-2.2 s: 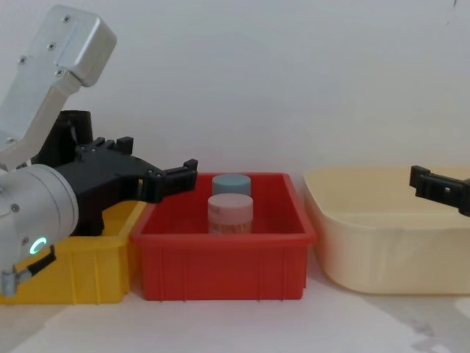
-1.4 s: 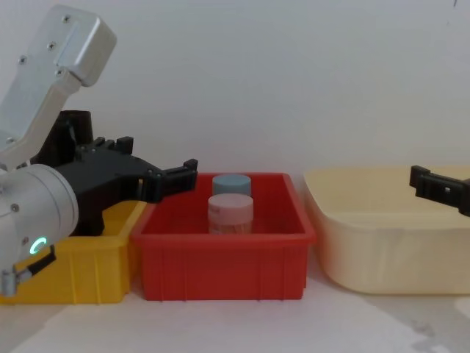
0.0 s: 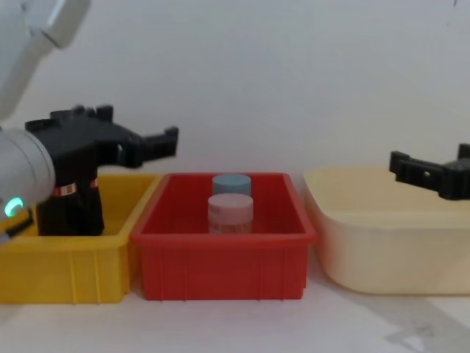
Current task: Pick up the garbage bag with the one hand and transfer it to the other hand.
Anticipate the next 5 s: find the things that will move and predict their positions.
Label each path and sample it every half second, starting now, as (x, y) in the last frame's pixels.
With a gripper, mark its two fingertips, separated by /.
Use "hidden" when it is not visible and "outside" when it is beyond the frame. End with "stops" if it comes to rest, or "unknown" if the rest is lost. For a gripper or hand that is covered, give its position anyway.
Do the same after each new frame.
left gripper: (174, 142)/(107, 114) outside outside outside outside (3, 74)/(0, 69) (16, 124)/(34, 118) (35, 142)/(38, 128) (56, 153)/(47, 134) (73, 152)/(61, 134) (76, 149)/(68, 132)
right gripper: (393, 164)/(461, 152) (312, 145)/(374, 135) (231, 125)/(286, 119) (150, 106)/(198, 102) (154, 132)/(201, 124) (173, 149)/(219, 141) (187, 167)/(231, 158) (196, 182)/(238, 172) (202, 196)/(242, 186) (204, 205)/(234, 196) (206, 208)/(222, 201)

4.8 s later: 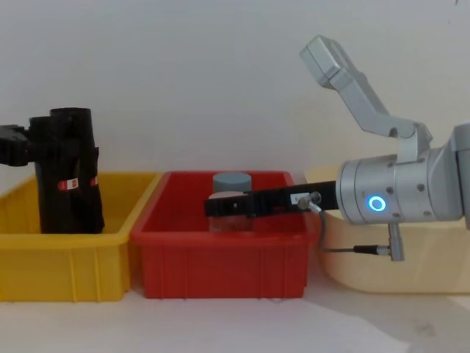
black garbage bag roll: (61, 187) (60, 187) (59, 187) (62, 178) (76, 134) (100, 81) (166, 7) (255, 1) (314, 1) (323, 1) (332, 1)
toothpick jar with pink lid: (231, 233) (231, 233) (231, 233) (232, 225) (241, 186) (261, 139) (329, 76) (404, 88) (447, 130) (441, 164) (435, 197)
left gripper: (76, 150)/(68, 132) (76, 148)/(68, 132) (76, 146)/(69, 132) (78, 136)/(72, 124) (88, 93)/(83, 81) (97, 58)/(91, 47) outside outside outside outside outside
right gripper: (206, 208)/(222, 201) (207, 208)/(221, 201) (207, 209)/(221, 202) (209, 201)/(222, 194) (219, 160)/(231, 155) (240, 111)/(252, 108) (309, 49)/(320, 48) (384, 62)/(394, 60) (422, 97)/(435, 94) (394, 92)/(422, 83) (365, 86)/(409, 72)

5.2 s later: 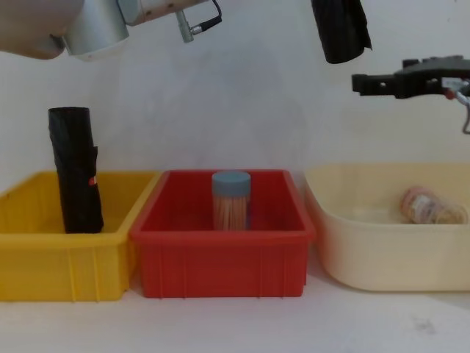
black garbage bag roll: (336, 1) (336, 1) (336, 1) (336, 1) (336, 1) (336, 1) (336, 1) (335, 1) (347, 1) (389, 10) (443, 114)
right gripper: (354, 84)/(404, 68) (342, 66)/(392, 46) (337, 49)/(387, 28) (330, 42)/(377, 19) (323, 35)/(368, 11) (308, 32)/(348, 7) (308, 25)/(338, 7) (308, 24)/(329, 11) (321, 23)/(339, 11) (364, 36)/(382, 25) (419, 83)/(446, 70)

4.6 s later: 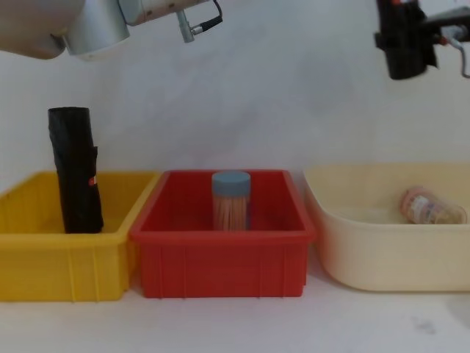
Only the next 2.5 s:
black garbage bag roll: (401, 13) (453, 140) (460, 153) (464, 157) (464, 205) hidden
toothpick jar with pink lid: (433, 210) (426, 211) (414, 212) (414, 212) (403, 213) (410, 212)
right gripper: (376, 40)/(394, 30) (430, 94)/(459, 79) (453, 119)/(469, 104) (460, 126)/(469, 110) (457, 85)/(469, 70) outside

